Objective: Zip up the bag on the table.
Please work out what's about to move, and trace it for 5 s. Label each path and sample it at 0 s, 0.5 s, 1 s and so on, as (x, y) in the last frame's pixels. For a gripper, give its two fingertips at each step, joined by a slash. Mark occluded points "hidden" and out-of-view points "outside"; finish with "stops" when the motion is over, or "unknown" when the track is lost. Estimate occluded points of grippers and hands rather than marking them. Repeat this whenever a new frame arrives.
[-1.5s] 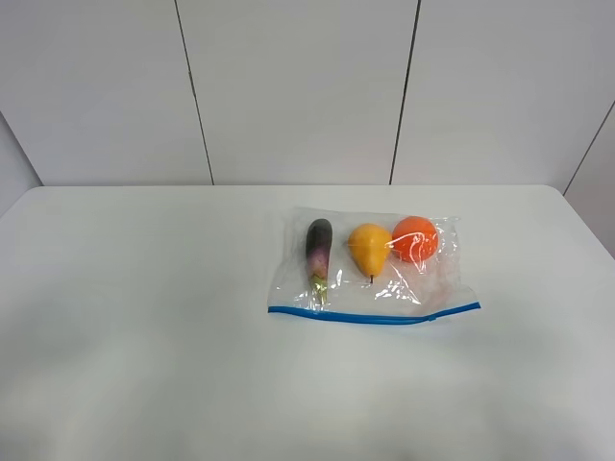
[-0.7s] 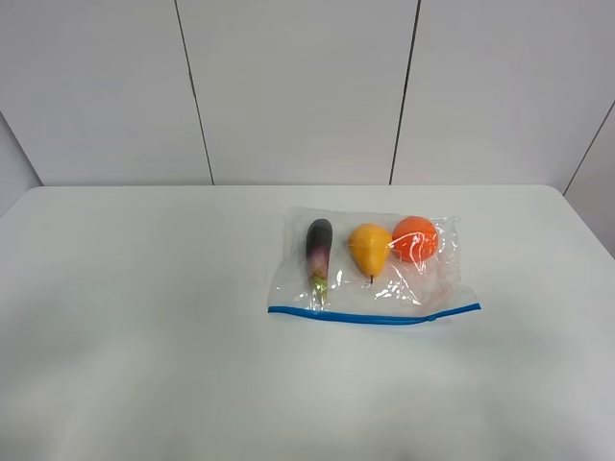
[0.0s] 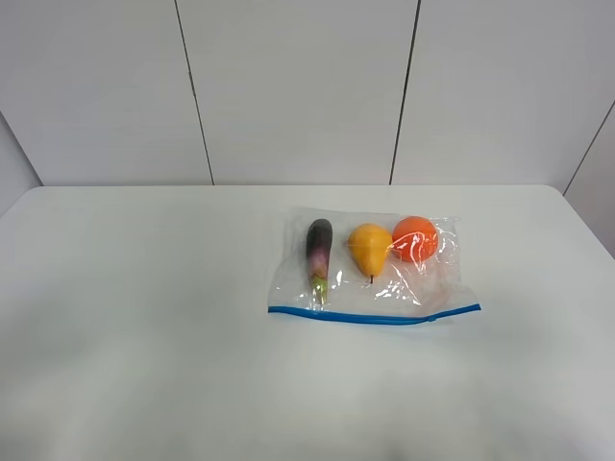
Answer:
right gripper: outside outside (529, 270)/(548, 278) (510, 273)/(535, 285) (480, 279)/(513, 297) (450, 285)/(491, 310) (441, 288)/(479, 313) (437, 289)/(469, 315) (428, 298)/(458, 322) (425, 308)/(440, 318) (427, 311)/(430, 316)

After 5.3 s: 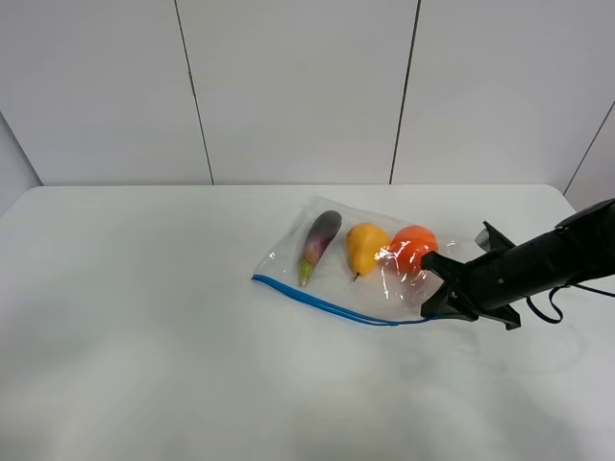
clear zip bag with blue zipper and toy produce: (360, 263) (358, 258) (353, 246) (352, 241) (350, 236) (351, 229) stops
left gripper: outside outside outside outside outside outside outside outside (124, 203)/(124, 198) (253, 246)/(250, 240) (308, 253)/(297, 245)
right gripper: (421, 311)/(424, 316) (411, 303)/(414, 309) (412, 265)/(415, 271) (410, 254)/(413, 260) (409, 243)/(412, 249) (410, 240)/(413, 246) (411, 242)/(414, 248) (413, 245)/(416, 251) (415, 248)/(418, 253) stops

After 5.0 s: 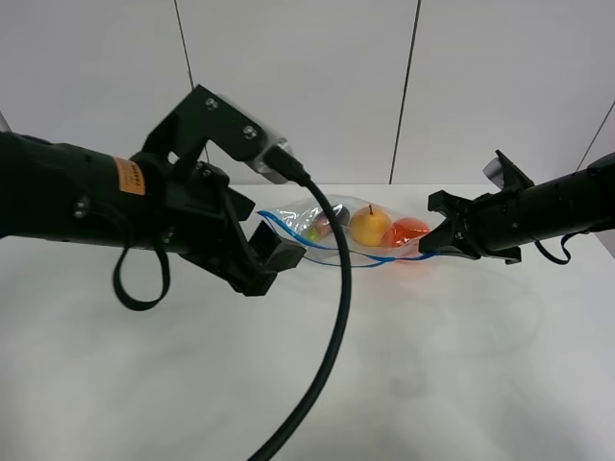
left gripper: (304, 253)/(292, 245) (361, 262)/(347, 245) (389, 269)/(366, 247) (408, 274)/(380, 249) (406, 275)/(380, 249) (404, 276)/(380, 250) (402, 277)/(379, 252) (400, 278)/(378, 254) (390, 272)/(382, 264) (387, 272)/(383, 268) (383, 272)/(380, 269)

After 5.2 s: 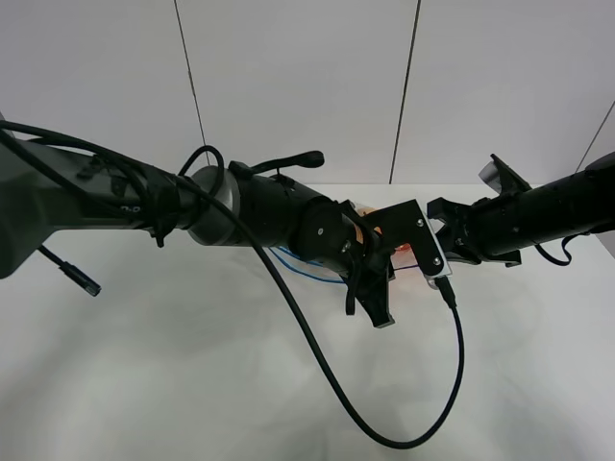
left gripper: (381, 272)/(378, 269) (339, 256)/(337, 253) (297, 249)/(294, 246) (273, 238)/(271, 235) (258, 234)/(257, 231) (258, 234)/(256, 231) (258, 253)/(244, 230) (241, 243)/(224, 227) (166, 205)/(117, 200) (120, 189)/(63, 185) (73, 174)/(10, 171)
right gripper: (418, 253)/(421, 258) (429, 248)/(431, 254) (430, 248)/(431, 254) (430, 248)/(431, 254) (430, 248)/(432, 254) (430, 248)/(432, 254) (435, 248)/(438, 254) stops

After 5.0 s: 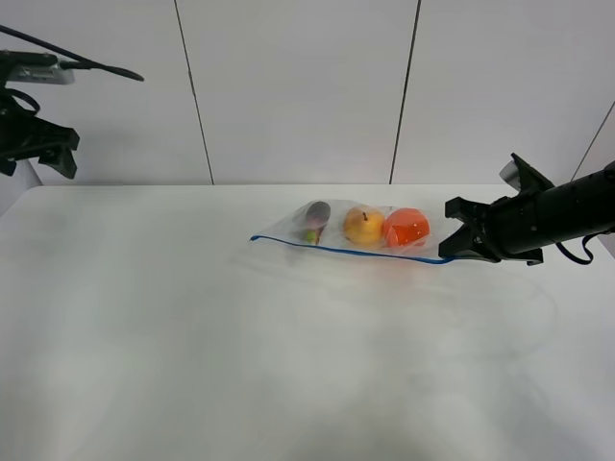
clear zip bag with blue zipper and toy produce: (358, 230) (360, 234) (362, 238) (363, 240) (364, 241) (365, 242) (370, 247) (377, 255) (379, 266) stops
right gripper: (438, 251)/(441, 256) (441, 254)/(444, 260) (443, 257)/(446, 264) (445, 259)/(448, 266) (446, 260)/(449, 267) (447, 261)/(450, 268) (441, 259)/(462, 269) (431, 255)/(479, 271) (442, 257)/(499, 263) (495, 280)/(556, 273) (515, 282)/(580, 272)

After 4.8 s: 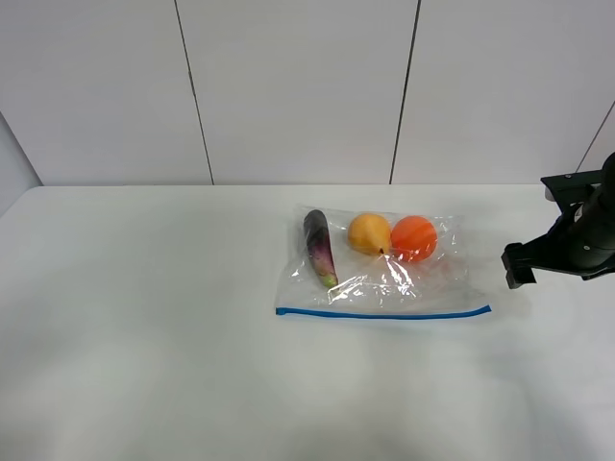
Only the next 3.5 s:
right gripper: (510, 284)/(575, 275) (525, 278)/(592, 267) (543, 252)/(607, 243) (566, 182)/(613, 182) outside outside outside outside

